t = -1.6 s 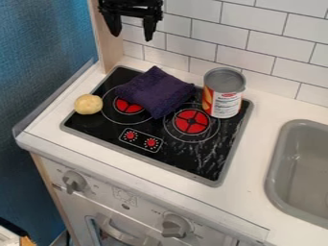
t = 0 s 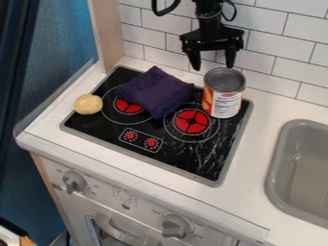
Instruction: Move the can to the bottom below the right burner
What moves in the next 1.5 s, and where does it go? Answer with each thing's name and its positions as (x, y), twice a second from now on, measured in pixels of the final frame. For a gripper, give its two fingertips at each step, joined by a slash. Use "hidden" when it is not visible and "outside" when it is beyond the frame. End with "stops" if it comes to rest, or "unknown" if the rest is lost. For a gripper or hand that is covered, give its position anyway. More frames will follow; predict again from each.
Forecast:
tin can: (223, 93) (223, 95) (210, 109) (188, 130)
black robot gripper: (197, 70)/(230, 68) (215, 80)/(247, 86) (208, 93)/(237, 106) (190, 113)/(216, 128)

